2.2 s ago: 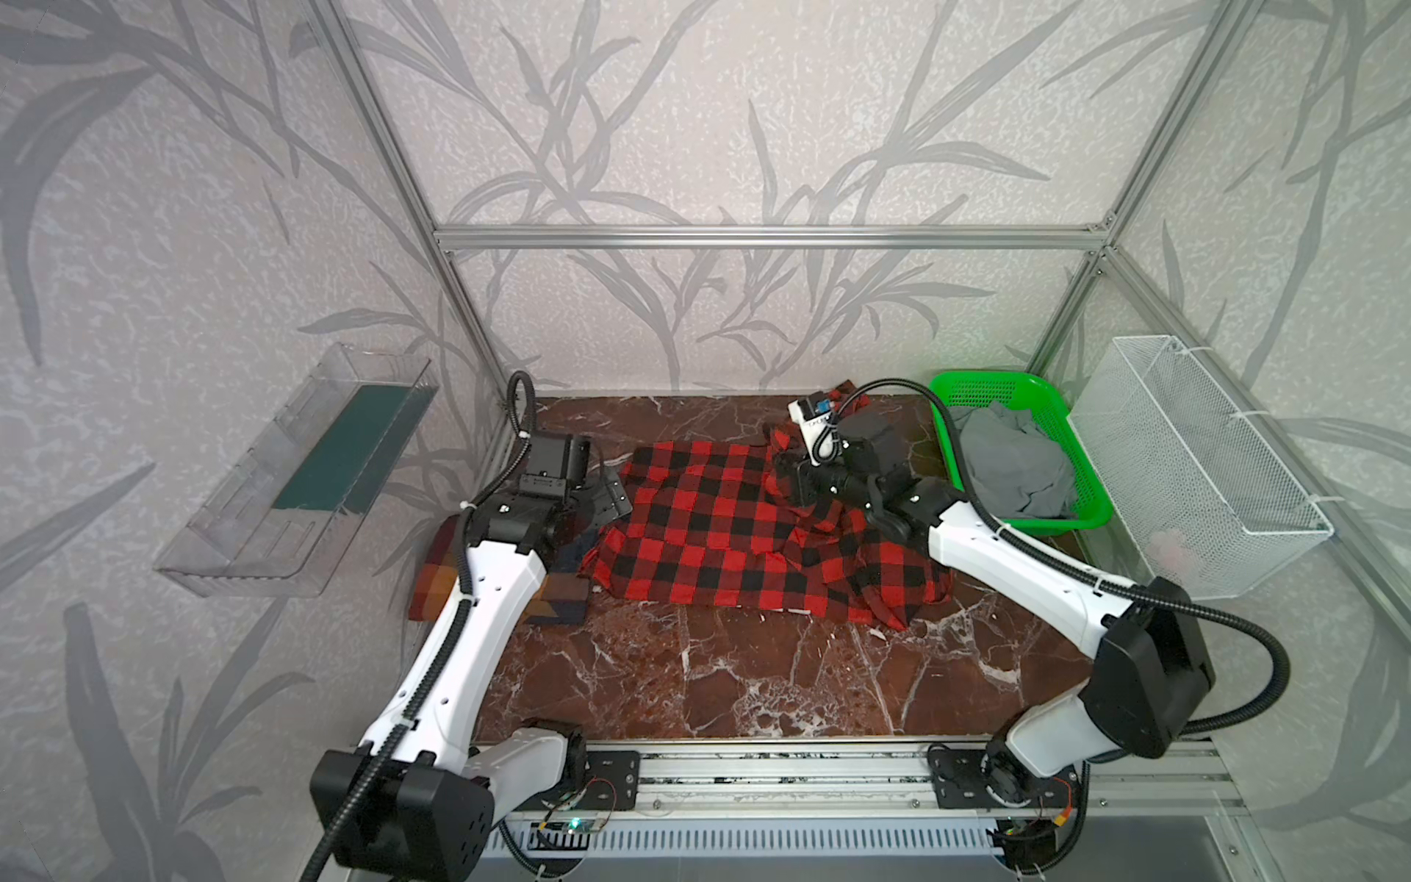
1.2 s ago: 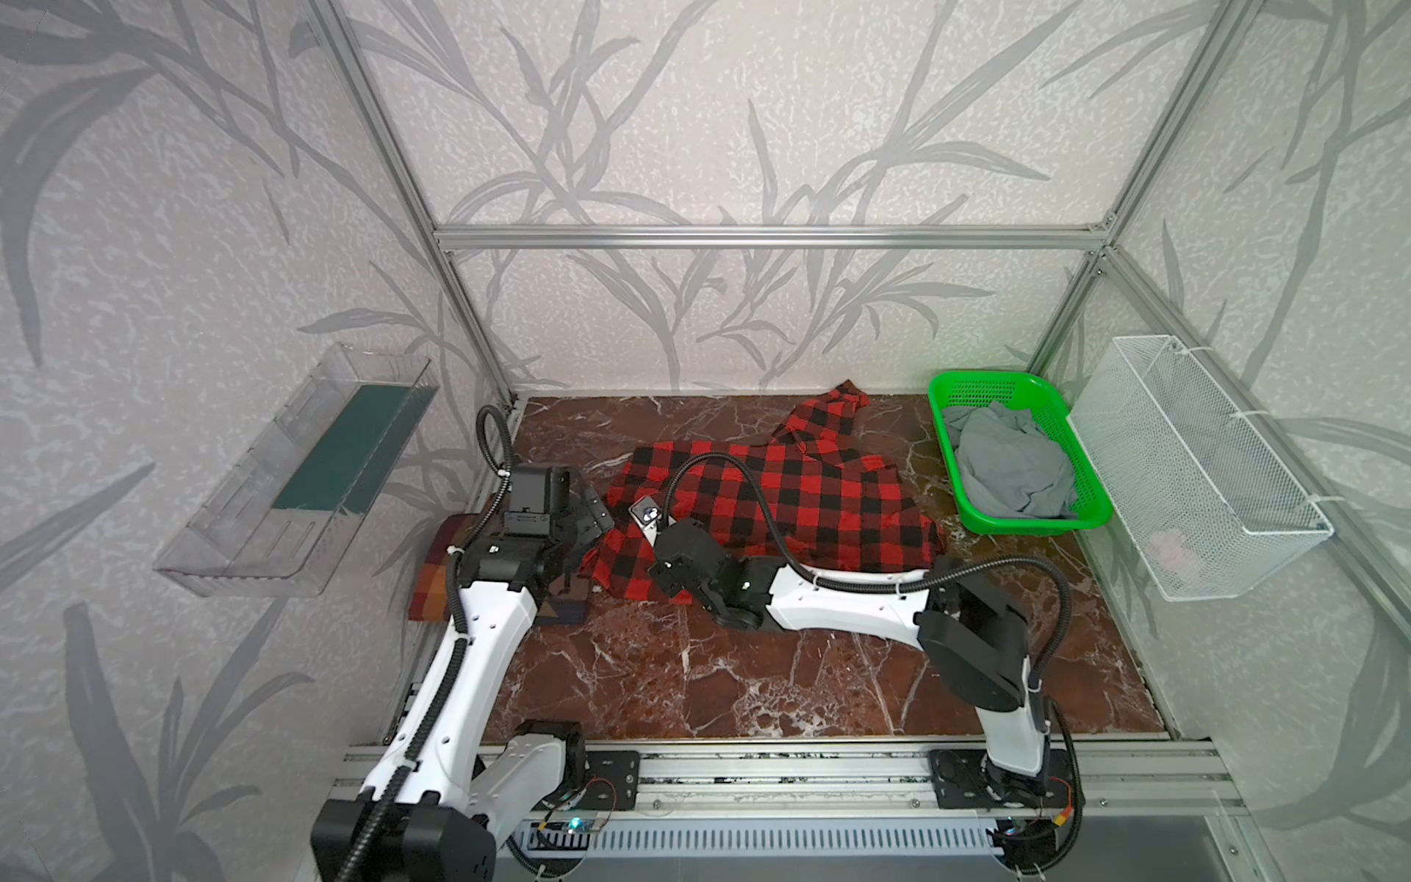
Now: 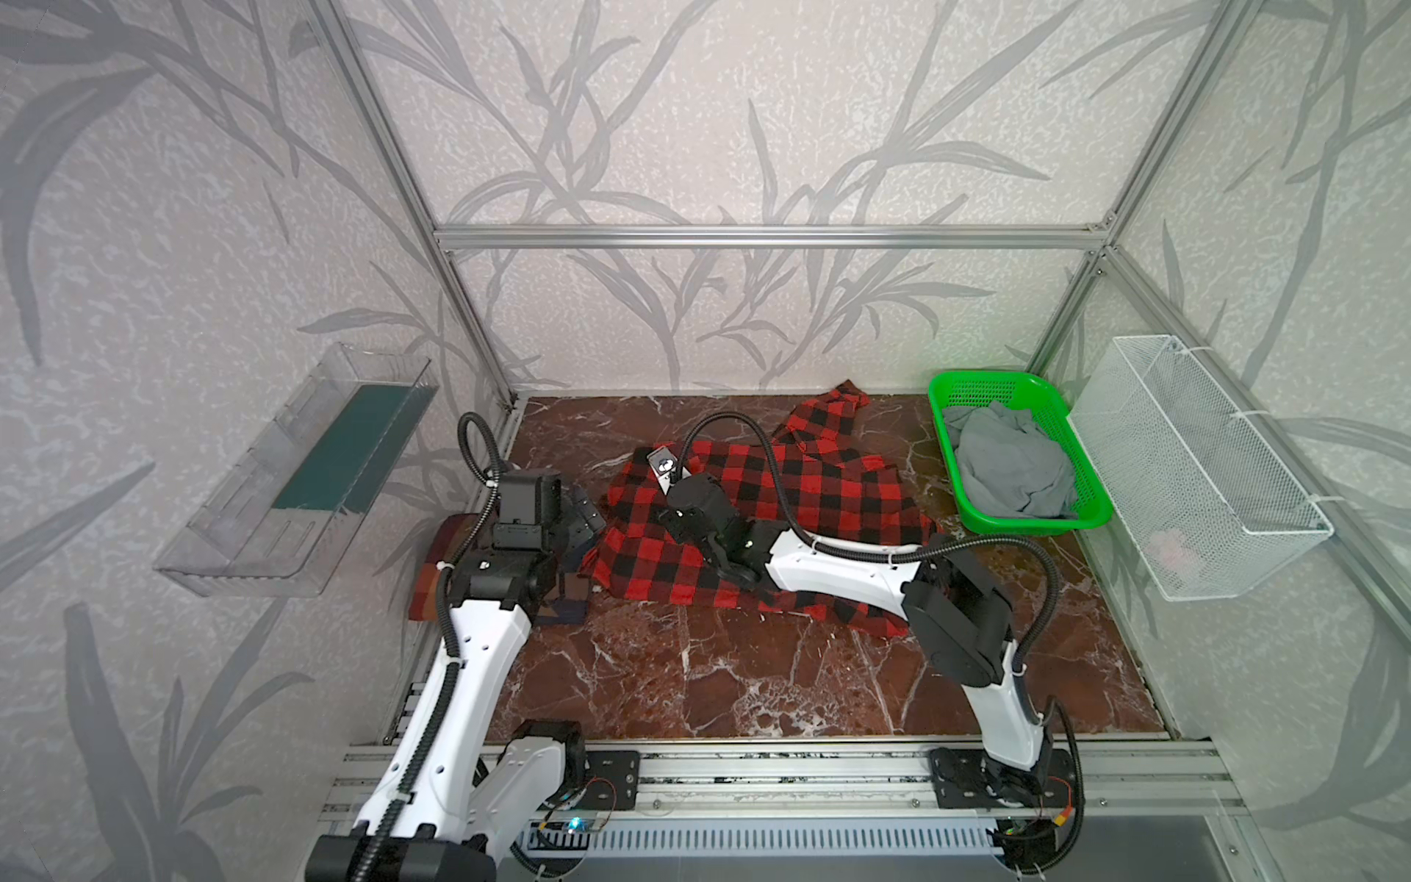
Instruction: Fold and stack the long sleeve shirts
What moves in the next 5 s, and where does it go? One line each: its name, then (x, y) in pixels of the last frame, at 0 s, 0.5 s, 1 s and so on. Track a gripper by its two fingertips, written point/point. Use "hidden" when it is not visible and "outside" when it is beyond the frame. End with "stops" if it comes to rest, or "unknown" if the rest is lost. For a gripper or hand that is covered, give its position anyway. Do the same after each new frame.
left gripper: (591, 501)/(604, 529) (591, 501)/(604, 529) (591, 501)/(604, 529) (591, 501)/(604, 529) (591, 501)/(604, 529) (592, 501)/(606, 529) (600, 502)/(613, 531) (623, 516)/(626, 541) (644, 526)/(635, 552) stops
right gripper: (657, 518)/(664, 525) (617, 564)/(624, 571) (645, 530)/(652, 536) (684, 478)/(691, 485) (664, 493)/(674, 504) (656, 517)/(669, 534) (728, 469)/(740, 494) (819, 536)/(828, 562) (847, 595)/(857, 620) (849, 600)/(859, 623) (861, 579)/(870, 601)

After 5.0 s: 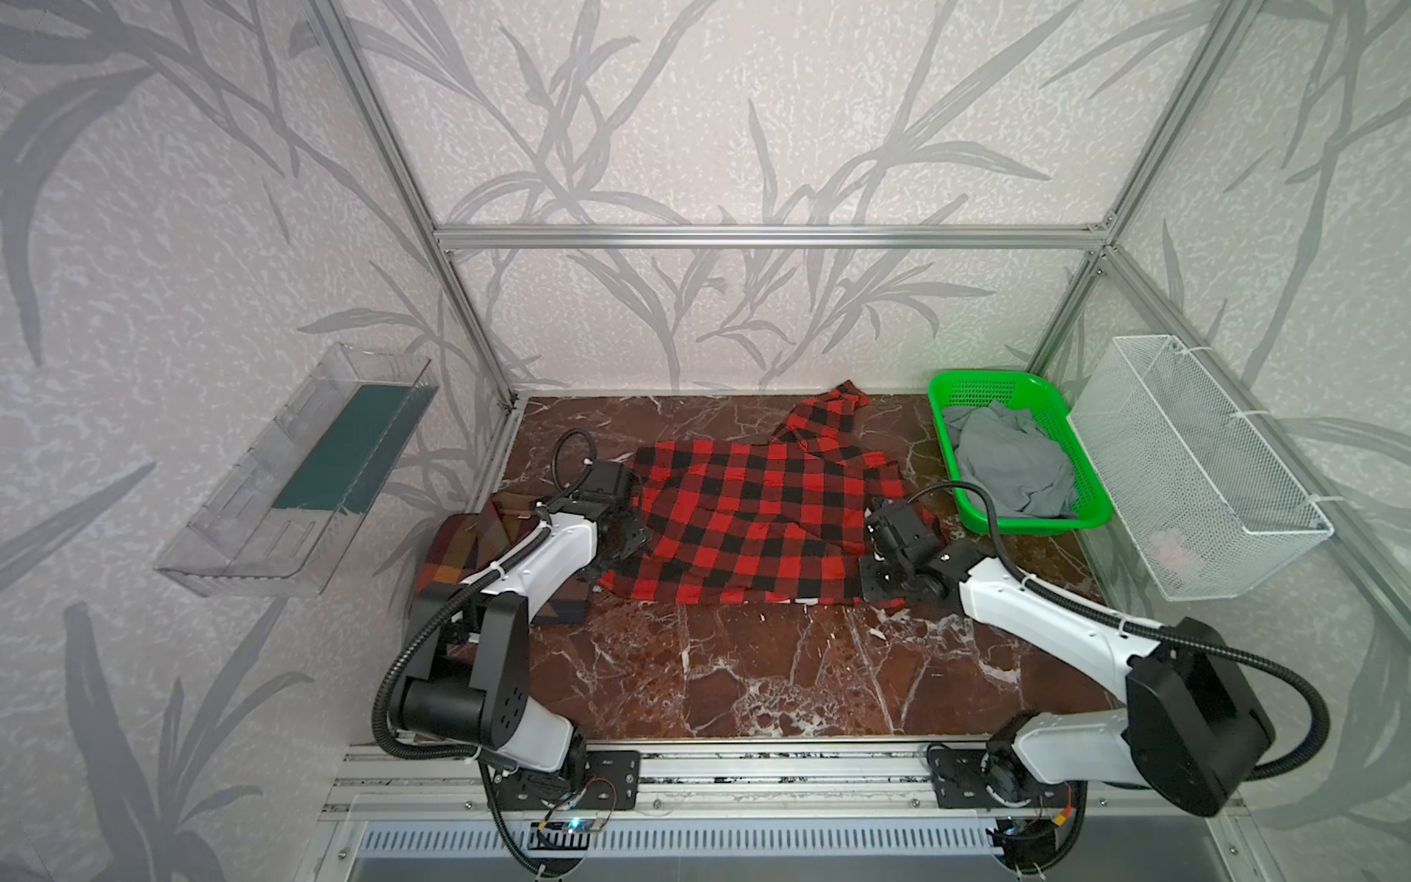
left gripper: (648, 531)/(633, 558) (646, 531)/(631, 558) (646, 531)/(631, 558) (663, 519)/(645, 543) (670, 526)/(652, 548) (670, 529)/(650, 551) (665, 544)/(643, 565) (659, 560)/(639, 578) (657, 593)/(635, 609) (672, 631)/(650, 646) (681, 657)/(659, 677)
right gripper: (862, 578)/(871, 600) (878, 573)/(886, 593) (906, 582)/(915, 602) (895, 584)/(904, 606) (887, 584)/(896, 606) (882, 589)/(891, 611) (881, 591)/(889, 613) (886, 593)/(893, 611) (882, 584)/(891, 593) (875, 549)/(882, 558) (882, 547)/(889, 556)

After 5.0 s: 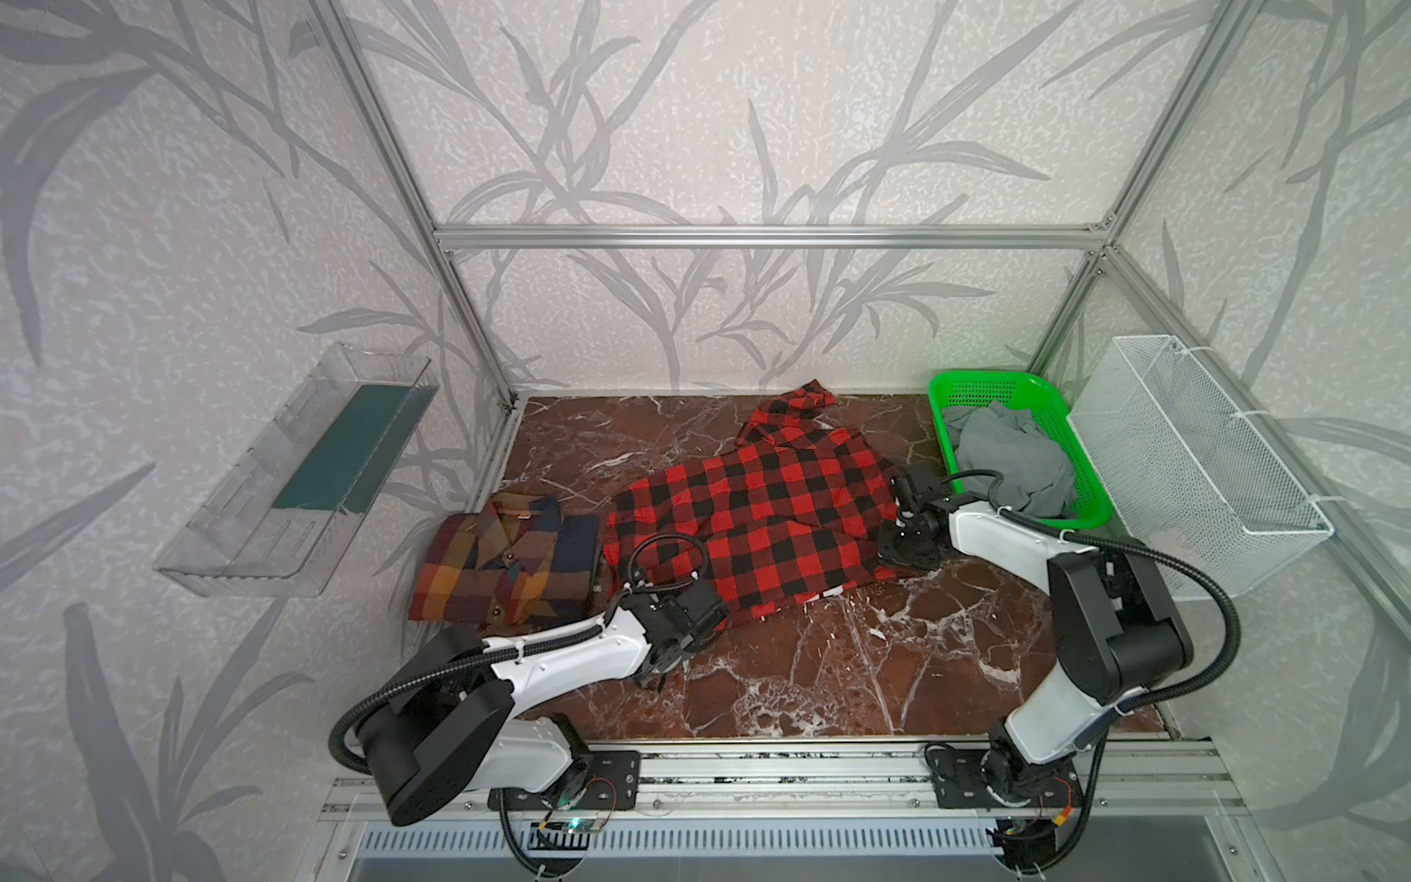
red and black plaid shirt: (754, 516) (764, 527) (774, 538) (779, 544) (784, 550) stops
left gripper: (681, 657)/(659, 677) (669, 654)/(647, 673) (657, 650)/(635, 668) (663, 591)/(639, 606) (669, 531)/(644, 545) (675, 472)/(648, 483) (672, 483)/(646, 492) (672, 483)/(648, 492) (670, 478)/(648, 485) (663, 475)/(654, 479) (659, 468)/(651, 473)
right gripper: (882, 547)/(889, 556) (887, 569)/(894, 578) (893, 591)/(900, 600) (881, 525)/(888, 538) (869, 459)/(876, 476) (858, 392)/(864, 415) (849, 412)/(858, 434) (849, 410)/(855, 430) (849, 410)/(853, 426) (854, 399)/(856, 408) (869, 391)/(871, 400)

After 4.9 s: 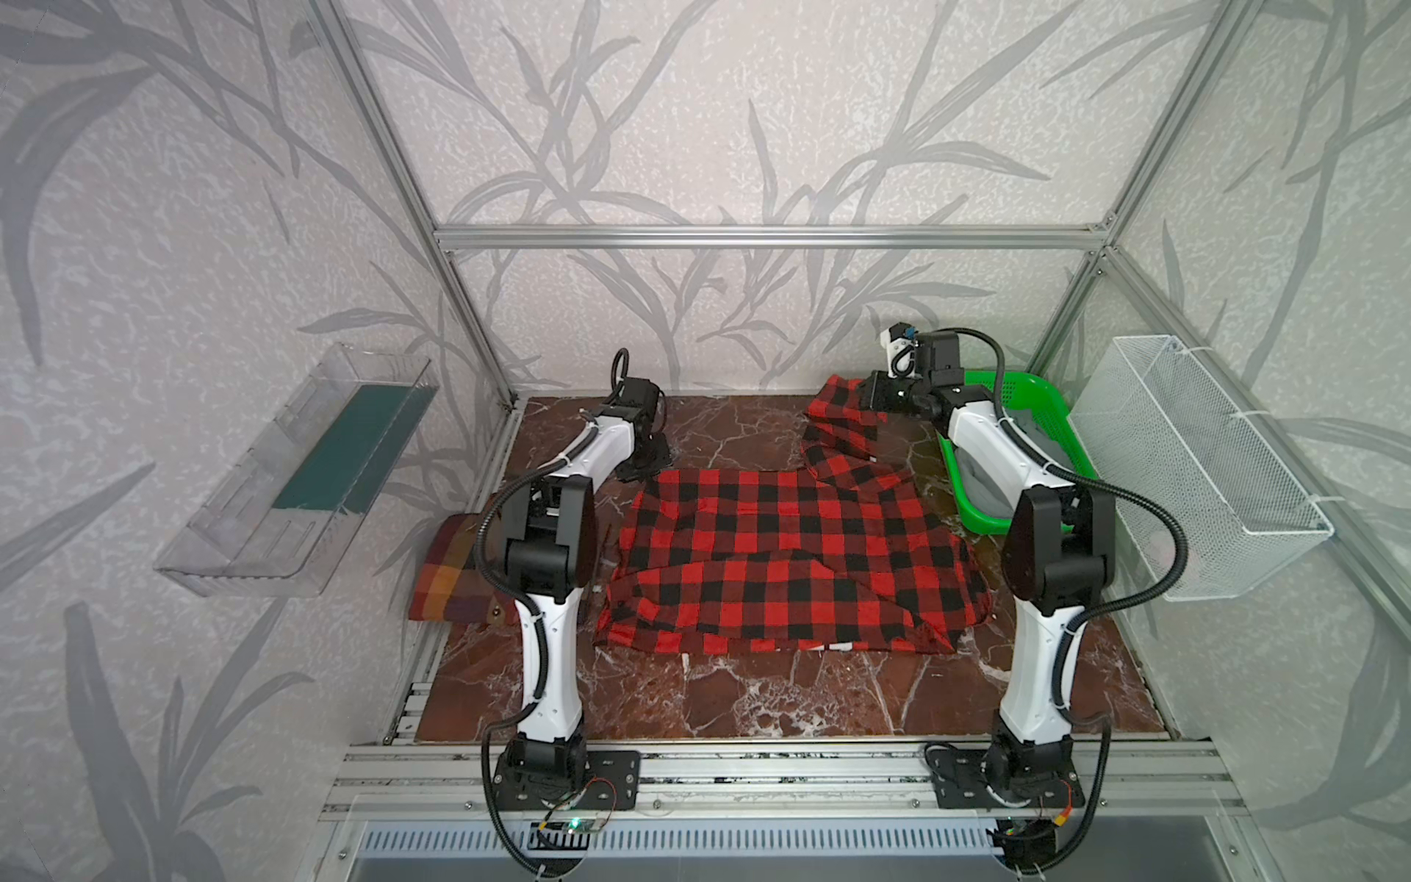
red and black plaid shirt: (791, 551) (794, 547) (794, 552) (798, 565) (798, 579) (792, 583) stops
left gripper: (659, 470)/(650, 474) (659, 463)/(653, 467) (656, 479)/(649, 483) (647, 504)/(640, 507) (636, 527)/(630, 529) (631, 538)/(620, 537) (644, 536)/(627, 531) (661, 531)/(646, 530) (671, 537)/(658, 542) (682, 542)/(670, 555) (686, 545)/(675, 560)
right gripper: (864, 390)/(866, 399) (889, 392)/(891, 401) (922, 419)/(922, 428) (951, 468)/(951, 477) (961, 516)/(961, 524) (934, 569)/(935, 578) (904, 627)/(906, 635) (901, 638)/(904, 647) (895, 639)/(897, 648) stops

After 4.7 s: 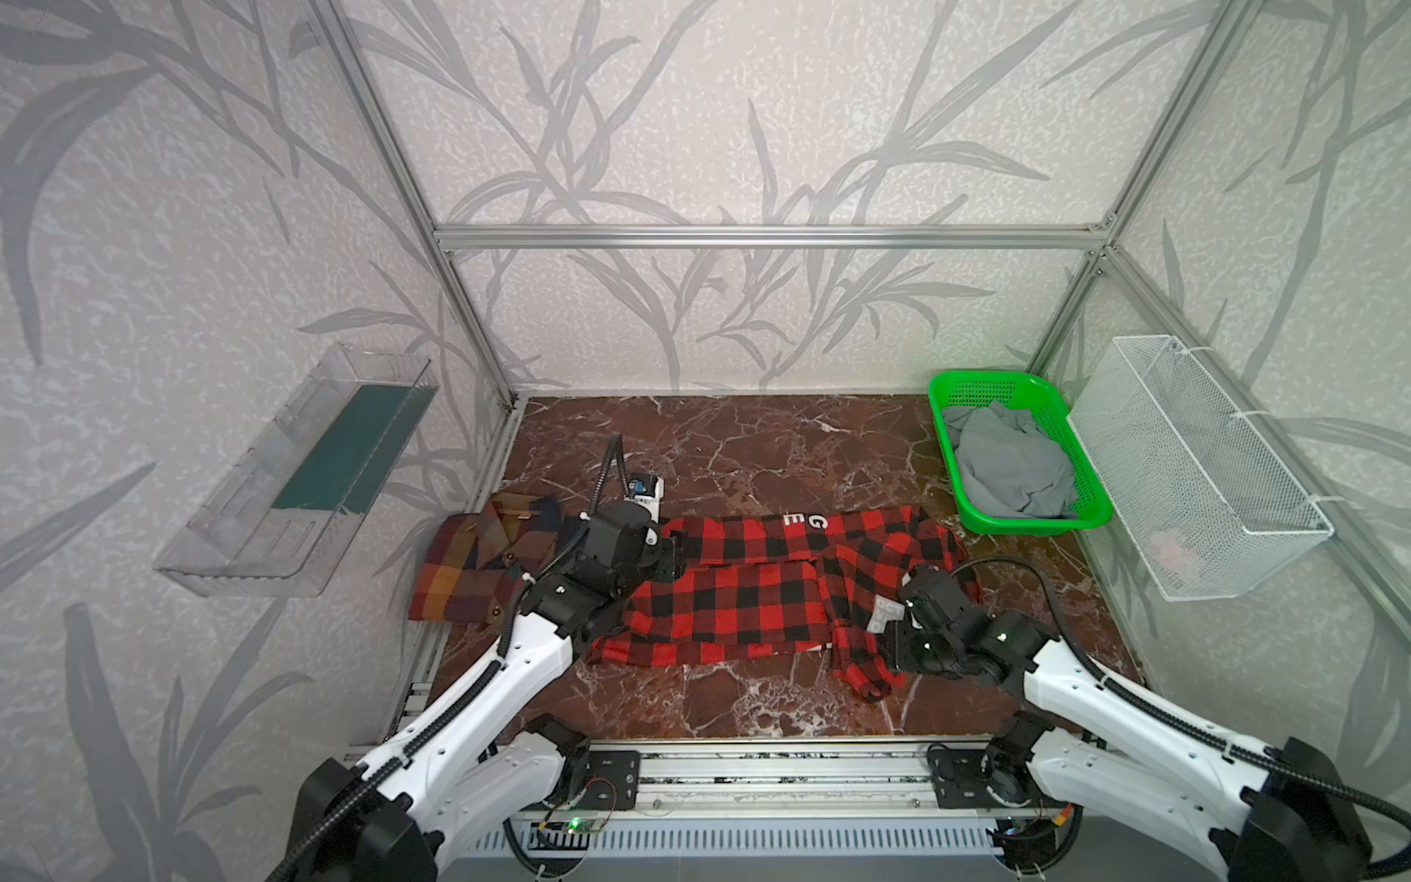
left gripper: (686, 545)/(675, 560) (686, 545)/(675, 560) (687, 545)/(676, 560) (693, 545)/(682, 562) (731, 533)/(720, 560) (776, 518)/(765, 558) (811, 531)/(798, 562) (818, 542)/(809, 558) (792, 518)/(787, 527) (750, 461)/(745, 470) (702, 468)/(697, 477)
right gripper: (886, 642)/(889, 650) (886, 640)/(889, 649) (886, 631)/(889, 639) (876, 593)/(878, 602) (837, 557)/(839, 565) (791, 523)/(794, 529) (798, 536)/(800, 542) (798, 538)/(800, 545) (815, 513)/(819, 537) (875, 467)/(893, 507) (868, 490)/(886, 518)

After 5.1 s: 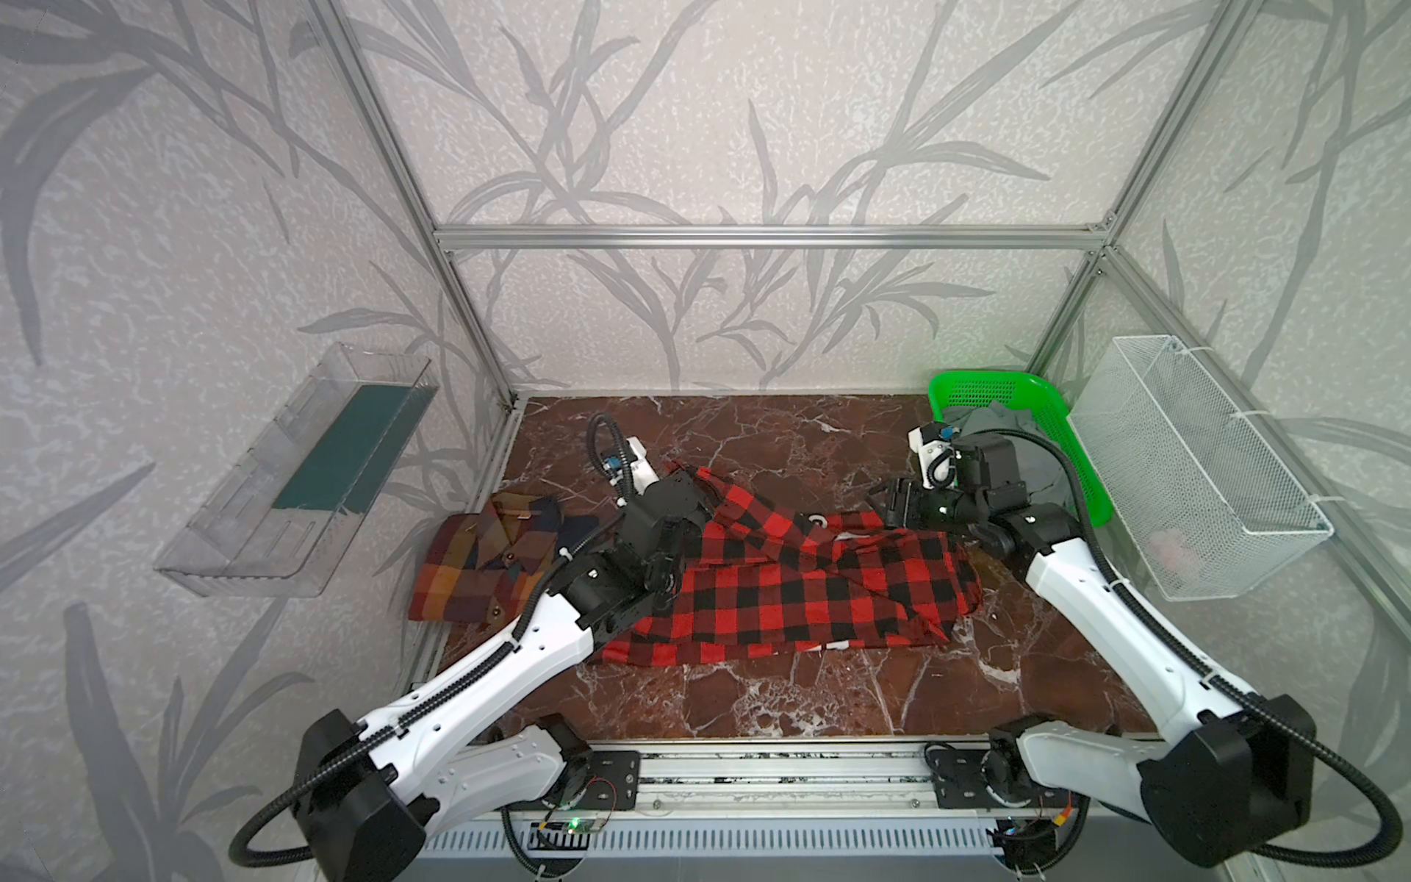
left gripper: (692, 470)/(688, 478) (734, 463)/(730, 472) (807, 520)/(802, 529) (808, 524)/(803, 533) (809, 528)/(804, 537) (807, 516)/(802, 527) (808, 521)/(799, 539) (809, 526)/(796, 551) (809, 537)/(799, 563) (810, 552)/(803, 578) (811, 572)/(805, 595)
right gripper: (866, 494)/(884, 520) (875, 505)/(893, 531) (886, 523)/(895, 549) (854, 524)/(867, 554) (822, 525)/(839, 559) (823, 528)/(837, 558) (820, 545)/(830, 565) (816, 561)/(822, 572) stops

